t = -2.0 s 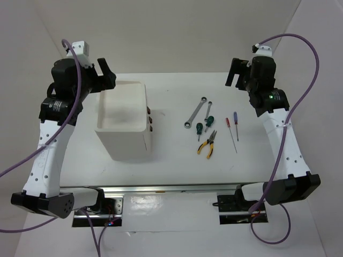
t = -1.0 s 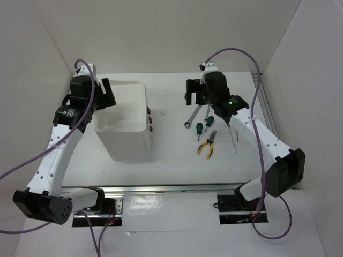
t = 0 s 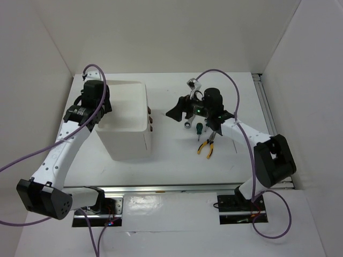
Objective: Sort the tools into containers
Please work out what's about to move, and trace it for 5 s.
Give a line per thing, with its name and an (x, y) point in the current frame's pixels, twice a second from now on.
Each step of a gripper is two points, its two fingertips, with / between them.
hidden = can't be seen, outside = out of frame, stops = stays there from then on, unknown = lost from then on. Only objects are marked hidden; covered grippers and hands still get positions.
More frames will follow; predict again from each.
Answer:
white top drawer: (133, 110) (133, 110) (133, 110) (133, 110) (136, 110) (153, 110) (158, 110) stops
stubby green screwdriver: (209, 123) hidden hidden hidden hidden (209, 123) (209, 123) (209, 123) (209, 123) (209, 122) (212, 112)
robot's left gripper: (95, 106)/(105, 104) (95, 106)/(110, 103) (96, 106)/(112, 103) (96, 106)/(113, 103) (96, 106)/(113, 103) (96, 106)/(113, 103) (96, 106)/(115, 103) stops
robot's right gripper: (166, 113)/(174, 108) (157, 112)/(161, 108) (149, 111)/(151, 107) (148, 111)/(149, 109) (148, 110)/(148, 110) (173, 106)/(173, 106) (188, 95)/(199, 96) (202, 111)/(216, 115) (206, 116)/(217, 119) (208, 120)/(217, 122) (212, 116)/(218, 118)

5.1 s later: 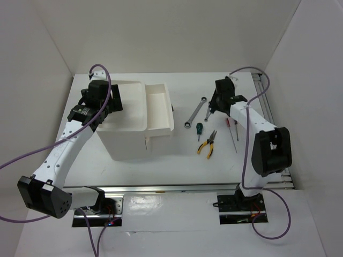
white top drawer: (158, 110) (158, 110) (158, 110) (158, 110) (158, 110) (158, 110) (158, 110) (158, 110) (158, 110) (158, 110) (148, 110)
stubby green screwdriver: (212, 110) (180, 96) (156, 111) (160, 123) (162, 124) (161, 124) (161, 124) (161, 124) (162, 127) (161, 127) (157, 127)
stubby green screwdriver: (199, 131) (199, 131) (199, 131) (199, 131) (199, 131) (199, 131) (189, 115) (173, 98) (147, 106) (143, 105) hidden
robot's right gripper: (212, 105)/(219, 107) (174, 81)/(180, 82) (148, 95)/(163, 94) (186, 102)/(203, 105) (195, 122)/(210, 124) (194, 127)/(207, 129) (198, 121)/(205, 122) (167, 88)/(174, 88) (152, 96)/(167, 94) (183, 98)/(183, 98) (160, 108)/(160, 108)

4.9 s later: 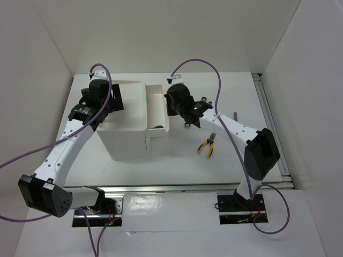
white top drawer: (153, 110) (134, 110) (133, 110) (133, 110) (133, 110) (133, 110) (133, 110) (136, 110) stops
white middle drawer: (135, 120) (135, 120) (135, 120) (135, 120) (135, 120) (135, 120) (135, 120) (157, 119) (163, 119) stops
robot's right gripper: (168, 107)/(168, 107) (148, 108)/(148, 108) (180, 119)/(190, 120) (158, 114)/(161, 114) (151, 119)/(153, 119) (150, 119)/(152, 119) (151, 120)/(151, 120) (177, 119)/(177, 119) (192, 109)/(195, 113) (214, 102)/(228, 107) (218, 121)/(231, 125)

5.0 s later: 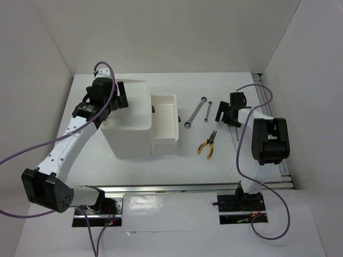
long red-handled screwdriver: (231, 133) (222, 131) (207, 118) (166, 107) (166, 119) (171, 119) (171, 119) (171, 119) (171, 119) (171, 119) (168, 119)
blue-handled screwdriver: (236, 125) (236, 125) (236, 125) (236, 125) (236, 125) (236, 125) (234, 124) (222, 117) (183, 104) (164, 120) (161, 121)
robot's right gripper: (218, 120)/(231, 125) (225, 121)/(225, 121) (209, 104)/(209, 104) (161, 92)/(161, 93) (162, 93)/(178, 93) (236, 115)/(252, 122) (230, 117)/(241, 122) (228, 115)/(230, 116) (168, 92)/(170, 92) (153, 98)/(167, 97) (192, 111)/(192, 111)

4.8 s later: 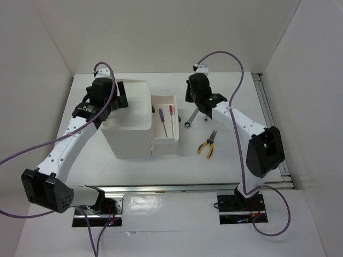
white middle drawer: (163, 119) (155, 119) (140, 119) stops
white bottom drawer: (140, 128) (140, 128) (140, 128) (140, 128) (140, 128) (140, 128) (140, 128) (140, 128) (140, 128) (142, 128) (154, 128)
long red-handled screwdriver: (171, 119) (163, 119) hidden hidden hidden hidden hidden hidden hidden hidden hidden
robot's right gripper: (189, 95)/(189, 95) (173, 112)/(173, 112) (155, 118)/(155, 118) (170, 124)/(174, 125) (161, 129)/(164, 130) (157, 126)/(159, 128) (154, 125)/(157, 126) (154, 125)/(156, 127) (154, 126)/(154, 126) (159, 125)/(159, 125) (172, 125)/(172, 125)

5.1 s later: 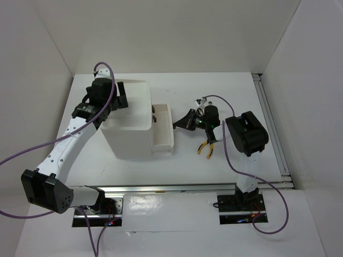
large silver ring wrench: (196, 112) (196, 112) (196, 112) (196, 112) (196, 112) (196, 112) (196, 113) (197, 117) (196, 121) stops
robot's right gripper: (175, 124)/(175, 124) (182, 122)/(184, 123) (181, 103)/(192, 108) (187, 112)/(200, 118) (192, 108)/(203, 113) (194, 110)/(203, 114) (196, 113)/(200, 115) (197, 114)/(199, 115) (196, 120)/(198, 121) (193, 119)/(196, 120) (193, 117)/(196, 117)

